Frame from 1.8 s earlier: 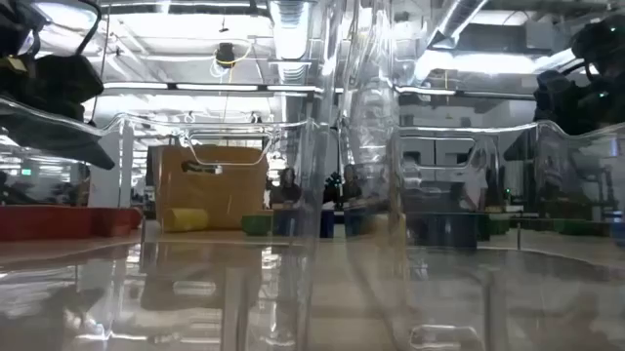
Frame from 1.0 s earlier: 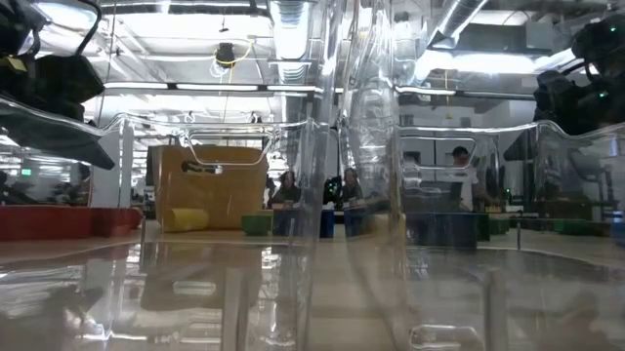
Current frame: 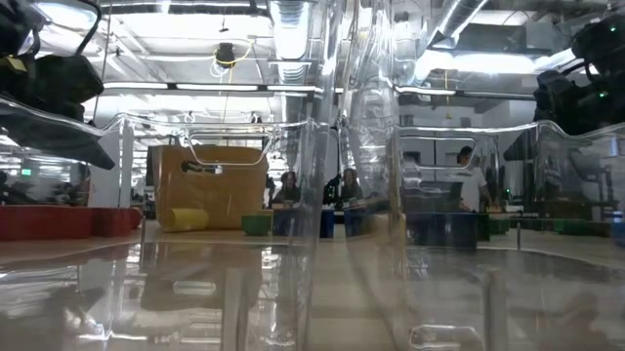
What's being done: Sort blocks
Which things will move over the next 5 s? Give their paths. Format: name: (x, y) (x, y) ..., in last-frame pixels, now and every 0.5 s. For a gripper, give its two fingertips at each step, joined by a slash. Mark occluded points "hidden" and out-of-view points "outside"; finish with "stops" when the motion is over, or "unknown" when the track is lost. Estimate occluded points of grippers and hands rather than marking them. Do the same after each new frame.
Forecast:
red triangular block: (44, 223) (44, 223) (44, 223) (44, 223) (44, 223) (44, 223) (44, 223) (44, 223) (44, 223) (44, 223) (67, 220)
robot's left gripper: (109, 171)/(104, 169) (108, 171)/(103, 169) (107, 171)/(103, 170) (141, 130)/(140, 125) (156, 94)/(156, 88) (155, 104)/(155, 100) (150, 118)/(150, 114) (159, 123)/(158, 122) (73, 164)/(56, 166) (44, 183)/(27, 191) (52, 208)/(38, 219)
robot's right gripper: (503, 155)/(504, 157) (499, 149)/(500, 151) (493, 137)/(494, 140) (491, 132)/(492, 135) (489, 123)/(490, 126) (472, 104)/(472, 107) (458, 111)/(458, 113) (447, 94)/(448, 103) (452, 89)/(449, 103) stops

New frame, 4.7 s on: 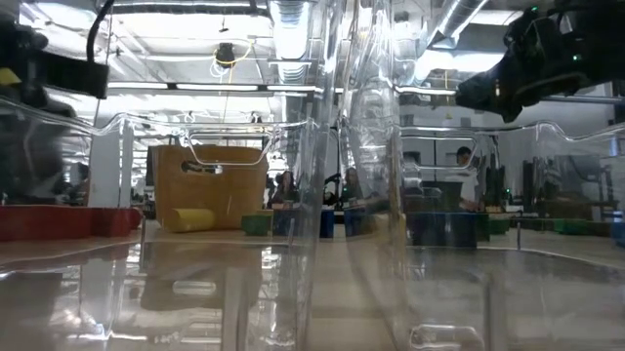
red rectangular block: (90, 222) (83, 223) (76, 224) (79, 218) (125, 184) (171, 151) (207, 124) hidden hidden hidden hidden
red triangular block: (44, 223) (82, 218) (121, 213) (151, 209) stops
yellow cylinder block: (191, 220) (196, 220) (200, 220) (204, 220) stops
robot's left gripper: (51, 188)/(36, 199) (48, 210)/(32, 221) (80, 212)/(71, 221) (75, 232)/(69, 236) (122, 149)/(122, 149) (203, 107)/(207, 106) (211, 148)/(216, 147) (220, 185)/(225, 185) (217, 194)/(223, 194) (210, 116)/(217, 116) (155, 109)/(164, 105)
robot's right gripper: (456, 90)/(452, 102) (456, 90)/(453, 103) (456, 88)/(452, 100) (456, 88)/(452, 101) (453, 91)/(450, 104) (433, 104)/(432, 116) (431, 113)/(431, 122) (432, 119)/(431, 128) (437, 101)/(435, 110) (438, 110)/(438, 116) (439, 116)/(440, 124)

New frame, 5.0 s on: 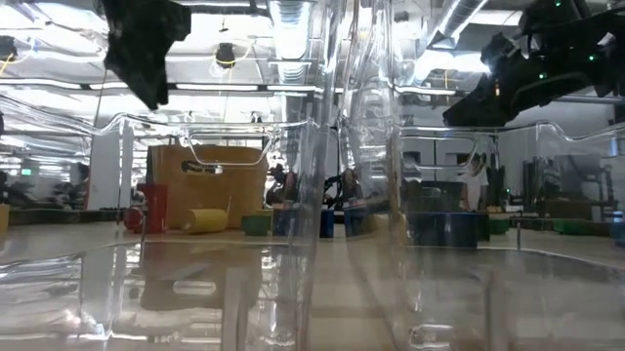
red triangular block: (151, 209) (151, 209) (151, 209) (151, 209) (151, 209) (148, 209) (155, 175) (206, 94) (200, 135) hidden hidden
robot's left gripper: (155, 109)/(164, 105) (122, 150)/(136, 150) (152, 154)/(136, 157) (164, 173)/(141, 176) (163, 187)/(138, 190) (152, 198)/(137, 199) (158, 163)/(145, 162) (207, 90)/(206, 90) (203, 154)/(205, 156) (209, 182)/(210, 183) (204, 186)/(206, 187)
robot's right gripper: (439, 116)/(440, 124) (440, 107)/(438, 116) (440, 96)/(436, 107) stops

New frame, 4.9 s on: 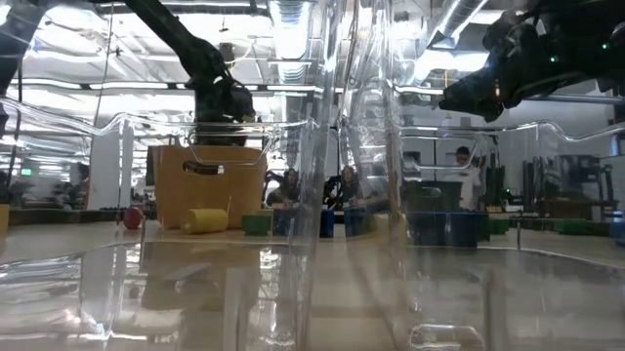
green block: (478, 227) (478, 227) (478, 227) (478, 227) (478, 227) (478, 227) (478, 227) (477, 225) (468, 211) (429, 180) (406, 162)
robot's left gripper: (205, 185)/(207, 186) (203, 184)/(205, 184) (224, 96)/(226, 96) (205, 77)/(207, 76) (196, 92)/(194, 94) (180, 77)/(178, 76) (176, 71)/(174, 68) (176, 70)/(174, 68) (175, 71)/(173, 69) (178, 75)/(175, 75) (173, 81)/(170, 82)
robot's right gripper: (439, 95)/(436, 106) (439, 95)/(436, 106) (452, 127)/(454, 131) (542, 174)/(533, 174) (478, 182)/(471, 179) (464, 200)/(454, 195) (467, 214)/(456, 210) (467, 236)/(457, 231) (463, 204)/(461, 203) (406, 140)/(409, 140) (392, 185)/(395, 185)

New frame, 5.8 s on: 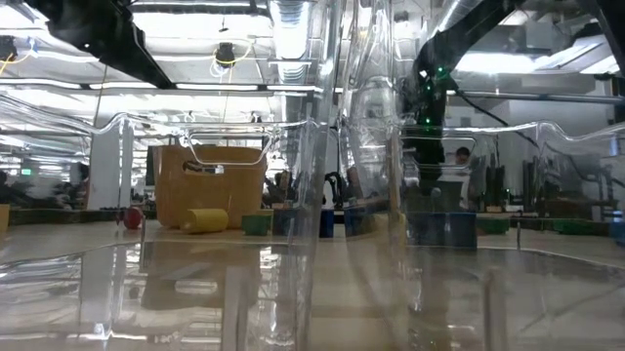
green block: (493, 226) (493, 226) (493, 226) (493, 226) (493, 226) (493, 226) (493, 226) (480, 179) (468, 132) hidden hidden
robot's left gripper: (170, 84)/(167, 85) (167, 88)/(163, 88) (166, 88)/(161, 89) (162, 93)/(155, 92) (160, 94)/(154, 93) (156, 97)/(149, 96) stops
robot's right gripper: (413, 196)/(417, 196) (438, 142)/(444, 143) (498, 188)/(496, 187) (497, 211)/(485, 206) (490, 210)/(480, 207) (498, 229)/(487, 226) (494, 227)/(488, 225) (495, 203)/(491, 202) (463, 135)/(462, 134) (410, 182)/(409, 181) (392, 196)/(392, 195)

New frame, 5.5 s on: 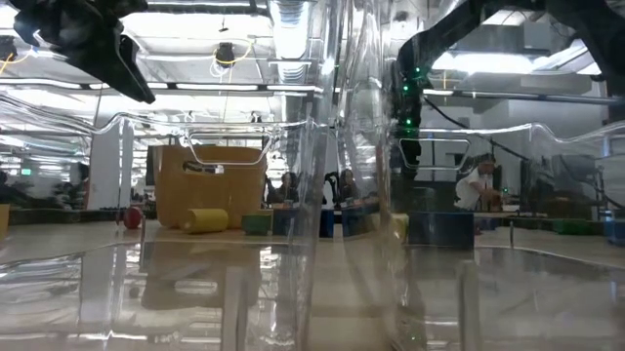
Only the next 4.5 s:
robot's left gripper: (153, 99)/(145, 98) (151, 101)/(142, 99) (152, 100)/(144, 97) (152, 102)/(146, 100) (154, 105)/(148, 102) (152, 105)/(145, 102) (157, 104)/(150, 103) (208, 56)/(207, 49) (210, 65)/(209, 59) (213, 72)/(213, 67)
robot's right gripper: (392, 195)/(392, 193) (403, 148)/(406, 148) (457, 174)/(463, 172) (475, 191)/(481, 188) (484, 212)/(486, 207) (483, 206)/(480, 198) (479, 196)/(475, 188) (477, 191)/(476, 185) (474, 191)/(473, 187) (469, 210)/(469, 207)

